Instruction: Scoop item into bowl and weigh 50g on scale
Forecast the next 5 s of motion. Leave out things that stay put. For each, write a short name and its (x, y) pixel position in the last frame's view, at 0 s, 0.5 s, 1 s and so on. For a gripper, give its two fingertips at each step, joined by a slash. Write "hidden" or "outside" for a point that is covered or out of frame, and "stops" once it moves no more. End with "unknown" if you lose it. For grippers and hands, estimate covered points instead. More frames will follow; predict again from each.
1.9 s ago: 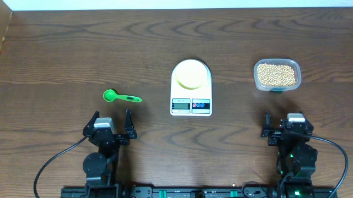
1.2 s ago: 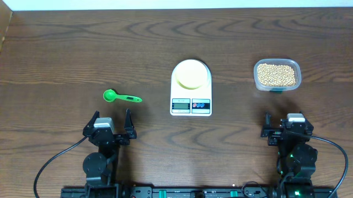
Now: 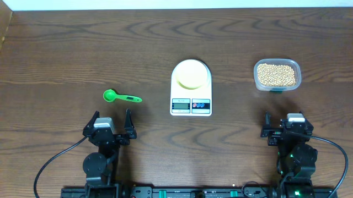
green measuring scoop: (120, 97) (120, 97) (120, 97) (120, 97) (120, 97) (120, 97) (120, 97) (120, 97) (117, 98) (114, 97) (125, 91)
robot's left gripper: (100, 111)/(129, 111) (100, 111)/(129, 111) (99, 112)/(128, 111) (90, 107)/(122, 106) (87, 80)/(119, 77) (84, 92)/(110, 82) (84, 99)/(107, 89) (86, 100)/(107, 95) (90, 101)/(103, 98) (96, 98)/(97, 98) (97, 96)/(98, 96)
robot's right gripper: (267, 113)/(298, 113) (267, 113)/(298, 113) (265, 113)/(296, 113) (272, 104)/(304, 105) (287, 67)/(328, 66) (258, 60)/(287, 61) (249, 63)/(278, 62) stops

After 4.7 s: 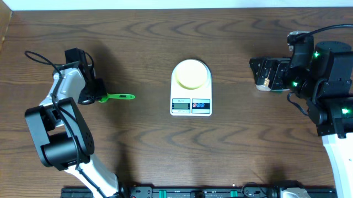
green measuring scoop: (113, 96) (133, 87) (154, 79) (174, 70) (200, 77) (201, 76) (203, 77) (214, 75) (230, 70) (263, 76) hidden
robot's left gripper: (97, 97)/(98, 96) (101, 98)/(102, 98) (101, 69)/(102, 69) (157, 66)/(157, 66) (184, 71)/(185, 72) (186, 71)/(186, 71) (189, 73)/(189, 73) (187, 72)/(192, 73) (183, 81)/(192, 83) (188, 104)/(199, 110) (192, 105)/(201, 109)
robot's right gripper: (251, 61)/(280, 61) (251, 62)/(280, 62) (250, 61)/(278, 62) (223, 71)/(241, 64) (207, 83)/(218, 75) (208, 84)/(215, 80) (211, 81)/(214, 79) (213, 79)/(213, 79) (234, 73)/(234, 73) (266, 82)/(266, 82) (279, 83)/(279, 83)

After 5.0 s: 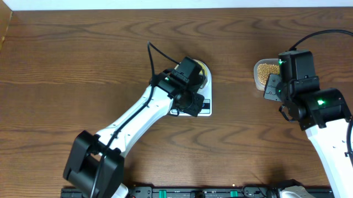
robot's left gripper: (192, 105)/(201, 109) (198, 106)/(209, 112) (196, 103)/(207, 110) (195, 106)/(206, 112) (197, 104)/(208, 110) (196, 105)/(207, 111) (196, 105)/(207, 111) (188, 86)/(201, 92) (161, 90)/(177, 95) (152, 104)/(171, 113) (150, 99)/(178, 112)
robot's right gripper: (279, 83)/(279, 83) (282, 84)/(282, 84) (282, 84)/(282, 84) (282, 84)/(282, 84) (282, 84)/(282, 84) (282, 84)/(282, 84) (282, 84)/(282, 84) (282, 84)/(282, 84) (289, 88)/(289, 88) (303, 89)/(303, 89) (296, 91)/(296, 91)

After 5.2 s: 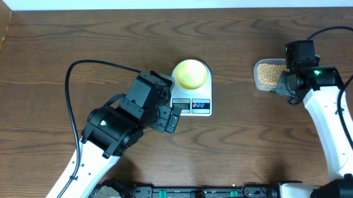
green measuring scoop: hidden hidden hidden hidden (281, 78) (282, 78) (282, 75) (285, 71) (283, 63) (252, 60) (218, 59)
robot's right gripper: (295, 87)/(295, 87) (290, 80)/(290, 80) (280, 79)/(280, 79) (280, 80)/(280, 80) (281, 79)/(281, 79) (284, 78)/(284, 78) (288, 74)/(288, 74) (294, 74)/(294, 74) (295, 64)/(295, 64) (257, 63)/(257, 63) (223, 59)/(223, 59)

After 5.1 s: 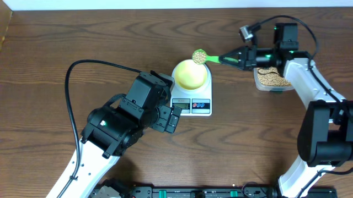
green measuring scoop: (212, 58) (199, 59) (200, 65) (201, 65) (199, 70) hidden hidden hidden (282, 61) (285, 73) (285, 80)
robot's right gripper: (218, 59)/(218, 59) (206, 59)/(206, 59) (206, 66)/(206, 66) (206, 64)/(206, 64) (201, 69)/(201, 69) (197, 67)/(197, 67) (198, 67)/(198, 67) (219, 50)/(219, 50) (280, 60)/(280, 60) (285, 71)/(285, 71) (281, 78)/(281, 78)

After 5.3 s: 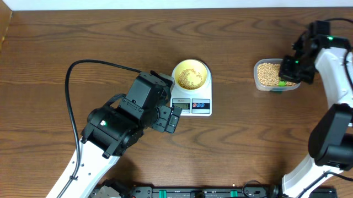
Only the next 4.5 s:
green measuring scoop: (284, 80) (281, 78) (278, 78) (279, 78) (280, 76) (280, 70) (269, 66) (247, 65) (218, 58) (204, 58)
robot's right gripper: (283, 78)/(283, 78) (284, 76)/(284, 76) (279, 77)/(279, 77) (283, 78)/(283, 78) (287, 78)/(287, 78) (287, 72)/(287, 72) (283, 68)/(283, 68) (251, 67)/(251, 67) (226, 58)/(226, 58) (211, 59)/(211, 59)

